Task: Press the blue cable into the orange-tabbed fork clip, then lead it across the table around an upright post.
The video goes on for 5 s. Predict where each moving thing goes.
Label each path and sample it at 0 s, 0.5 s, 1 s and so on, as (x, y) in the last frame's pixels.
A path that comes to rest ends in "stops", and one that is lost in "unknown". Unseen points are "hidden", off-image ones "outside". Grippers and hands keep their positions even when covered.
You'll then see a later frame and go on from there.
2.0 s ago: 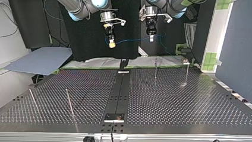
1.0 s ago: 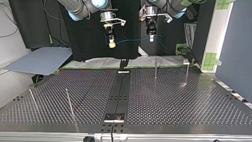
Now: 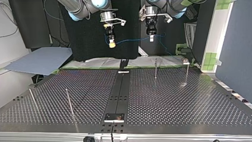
blue cable: (144, 39) (145, 39) (146, 38) (147, 36) (148, 35) (146, 40) (148, 41) (150, 44) (151, 44) (151, 45) (149, 51)
robot's left gripper: (152, 41) (152, 41) (152, 41) (157, 38) (157, 37) (153, 43) (156, 44) (160, 46) (165, 48) (166, 46) (163, 52)
robot's right gripper: (113, 45) (115, 42) (115, 40) (115, 40) (115, 40) (115, 43) (117, 43) (119, 47) (120, 50) (118, 54) (116, 56)

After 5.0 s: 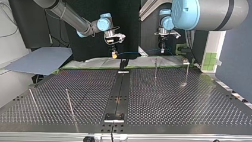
blue cable: (149, 51) (148, 55) (148, 56) (146, 58) (145, 60) (144, 61) (144, 63) (144, 62) stops
robot's left gripper: (163, 52) (165, 57) (165, 60) (165, 62) (164, 65) (164, 67) (166, 68) (168, 71) (168, 66) (164, 56) (165, 55)
robot's right gripper: (116, 56) (115, 58) (113, 59) (111, 60) (109, 61) (107, 62) (106, 65) stops

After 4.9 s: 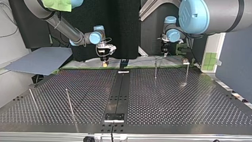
blue cable: (144, 60) (144, 60) (144, 60) (145, 60) (145, 60) (145, 60) (145, 60) (146, 60) (147, 60) (148, 60) (149, 60)
robot's left gripper: (164, 55) (163, 55) (161, 56) (159, 56) (157, 56) (156, 56) (158, 56) (158, 56) (152, 55) (146, 53) (146, 57)

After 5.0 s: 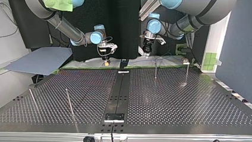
blue cable: (149, 60) (149, 60) (149, 60) (149, 60) (149, 60) (149, 60) (149, 60) (149, 60) (147, 64) (144, 68) (145, 72)
robot's left gripper: (146, 57) (148, 63) (147, 64) (148, 65) (148, 65) (150, 65) (150, 65) (149, 65) (146, 67) (145, 71) (146, 76)
robot's right gripper: (108, 63) (108, 63) (108, 63) (108, 63) (108, 63) (108, 63) (108, 63) (108, 63) (108, 64) (107, 69) (105, 76)

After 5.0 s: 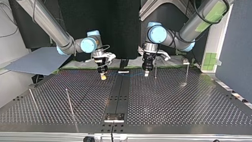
blue cable: (145, 72) (143, 80) (141, 86) (140, 93) (139, 97) (138, 97) (135, 100) (133, 103) (132, 105) (130, 107) (132, 100)
robot's left gripper: (146, 76) (144, 83) (142, 88) (142, 96) (141, 100) (140, 100) (139, 100) (134, 107) (130, 113) (130, 114) (131, 111)
robot's right gripper: (105, 76) (102, 84) (98, 90) (97, 93) (95, 96) (94, 96) (93, 98) (88, 103) (84, 105) (84, 104) (86, 103)

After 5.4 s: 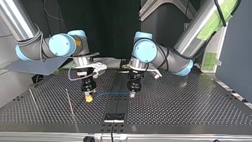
blue cable: (134, 92) (137, 79) (139, 66) (141, 55) (143, 53) (145, 54) (146, 53) stops
robot's left gripper: (133, 97) (134, 87) (137, 76) (140, 57) (142, 53) (150, 50) (155, 55) (159, 56) stops
robot's right gripper: (91, 97) (99, 89) (105, 81) (106, 77) (109, 69) (110, 66) (112, 65) (112, 65) (113, 65) stops

